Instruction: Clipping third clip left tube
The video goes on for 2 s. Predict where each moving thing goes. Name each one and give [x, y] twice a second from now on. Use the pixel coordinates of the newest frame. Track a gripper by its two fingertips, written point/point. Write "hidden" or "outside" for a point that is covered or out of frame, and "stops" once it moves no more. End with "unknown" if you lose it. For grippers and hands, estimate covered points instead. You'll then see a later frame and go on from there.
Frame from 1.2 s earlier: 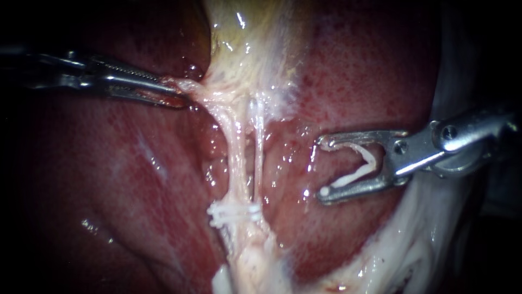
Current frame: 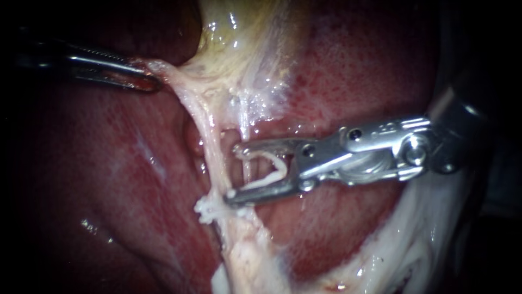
white surgical clip: [262, 170] [250, 173] [235, 175] [214, 173] [202, 171]
right gripper: [236, 150]/[226, 198] [225, 156]/[216, 199] [210, 161]/[201, 200] [188, 158]/[177, 196] [174, 160]/[166, 182]

